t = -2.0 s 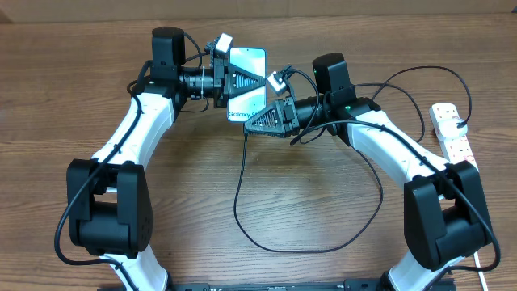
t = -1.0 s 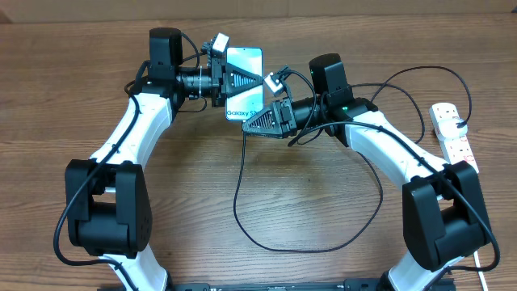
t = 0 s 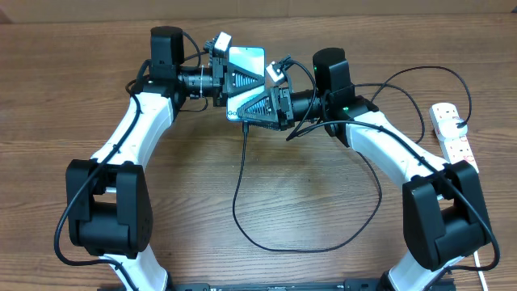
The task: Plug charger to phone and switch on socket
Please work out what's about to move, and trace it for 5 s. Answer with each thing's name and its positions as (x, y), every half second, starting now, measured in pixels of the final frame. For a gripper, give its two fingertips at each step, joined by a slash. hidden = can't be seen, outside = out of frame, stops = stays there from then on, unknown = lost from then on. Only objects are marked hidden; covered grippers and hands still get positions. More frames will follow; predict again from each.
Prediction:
blue Galaxy smartphone: (246, 84) (253, 88) (254, 88) (254, 87) (263, 100) (275, 118) (270, 131) (265, 130) (260, 128) stops
robot's left gripper: (263, 83)/(263, 83) (269, 88)/(269, 88) (269, 86)/(269, 86) (268, 88)/(270, 81) (251, 96)/(264, 78) (217, 122)/(243, 104) (196, 123)/(227, 107) stops
robot's right gripper: (241, 114)/(247, 119) (253, 104)/(257, 109) (254, 102)/(256, 104) (255, 106)/(255, 106) (261, 117)/(261, 117) (279, 133)/(279, 134) (269, 146)/(269, 146) (257, 145)/(262, 147) (250, 137)/(264, 143) (242, 131)/(267, 141) (243, 134)/(268, 144)

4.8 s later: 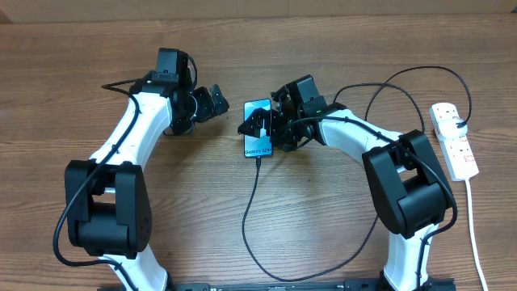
robot's right gripper: (243, 132)/(268, 142) (242, 133)/(268, 145) (246, 128)/(273, 145) (250, 125)/(275, 145) (279, 154)/(312, 169) (357, 135)/(392, 152) (445, 138)/(473, 168) (490, 136)/(512, 170) (476, 140)/(499, 172) (469, 139)/(491, 170) (465, 140)/(489, 170)

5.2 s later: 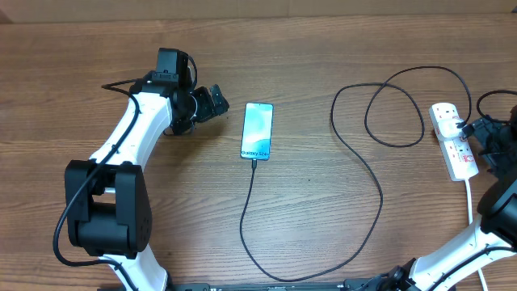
robot's left gripper: (193, 123)/(225, 107) (193, 123)/(225, 107) (193, 123)/(225, 107) (193, 123)/(225, 107) (193, 123)/(225, 107) (193, 123)/(225, 107) (193, 123)/(225, 107) (184, 120)/(217, 105) (147, 92)/(189, 80) (165, 131)/(201, 123) (166, 162)/(200, 155)
robot's right gripper: (465, 140)/(489, 170) (464, 141)/(488, 171) (457, 144)/(481, 174) (460, 151)/(487, 182) (460, 130)/(485, 163) (464, 122)/(488, 154) stops

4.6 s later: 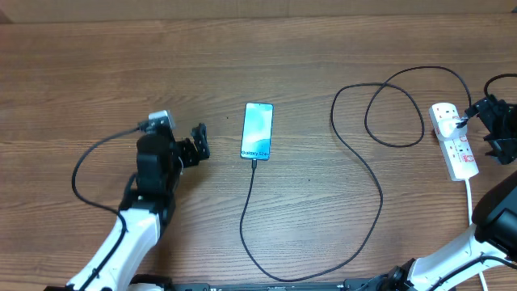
robot's left gripper: (165, 137)/(201, 130) (164, 167)/(199, 160) (163, 180)/(198, 173) (153, 187)/(190, 180) (140, 171)/(184, 171) stops
robot's right gripper: (465, 120)/(489, 152) (465, 120)/(489, 152) (465, 120)/(489, 152) (465, 120)/(489, 152) (465, 120)/(489, 152) (465, 120)/(489, 152) (465, 120)/(489, 152) (456, 115)/(481, 146) (415, 104)/(445, 129) (416, 103)/(446, 128) (395, 140)/(426, 164)

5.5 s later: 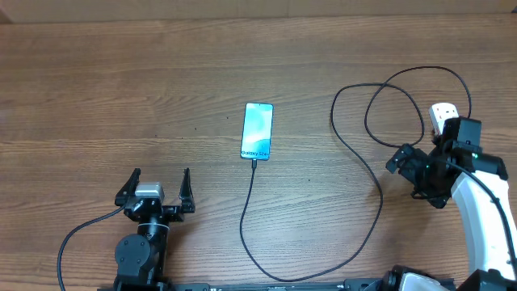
robot's right gripper: (389, 165)/(421, 189) (374, 148)/(407, 165) (352, 160)/(384, 167) (350, 179)/(383, 184) (353, 178)/(386, 181) (349, 175)/(385, 167) (346, 175)/(384, 160) stops

